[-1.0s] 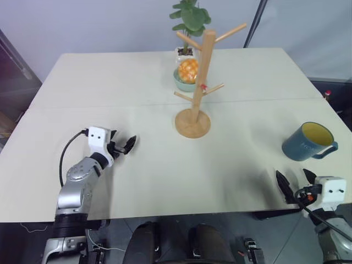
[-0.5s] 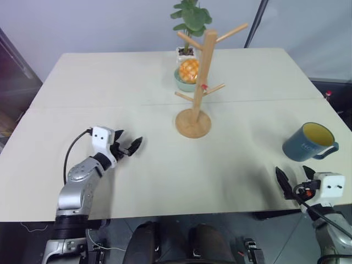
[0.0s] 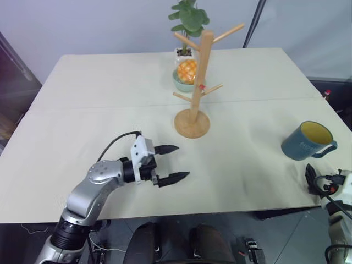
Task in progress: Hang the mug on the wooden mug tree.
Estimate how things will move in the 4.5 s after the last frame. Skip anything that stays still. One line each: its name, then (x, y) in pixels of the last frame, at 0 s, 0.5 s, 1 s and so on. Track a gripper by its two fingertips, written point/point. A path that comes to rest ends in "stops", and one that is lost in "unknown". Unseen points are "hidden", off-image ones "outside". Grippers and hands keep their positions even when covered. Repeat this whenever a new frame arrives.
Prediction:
blue mug with yellow interior: (309, 142) (309, 142) (307, 144) (306, 145) (240, 133) (212, 118) (201, 109) (198, 106) (203, 106) (204, 107)
left gripper: (179, 147)/(190, 173) (184, 147)/(194, 174) (184, 146)/(194, 173) (184, 145)/(195, 172) (164, 128)/(176, 151) (149, 115)/(164, 136) (145, 110)/(160, 131) (145, 110)/(160, 130) (144, 112)/(160, 131) (136, 113)/(153, 130)
right gripper: (308, 163)/(338, 169) (313, 156)/(341, 162) (310, 155)/(332, 154) (306, 153)/(323, 146) (246, 129)/(254, 118) (218, 114)/(224, 101) (207, 105)/(213, 91) (202, 102)/(208, 88) (208, 95)/(222, 80) (229, 90)/(245, 73)

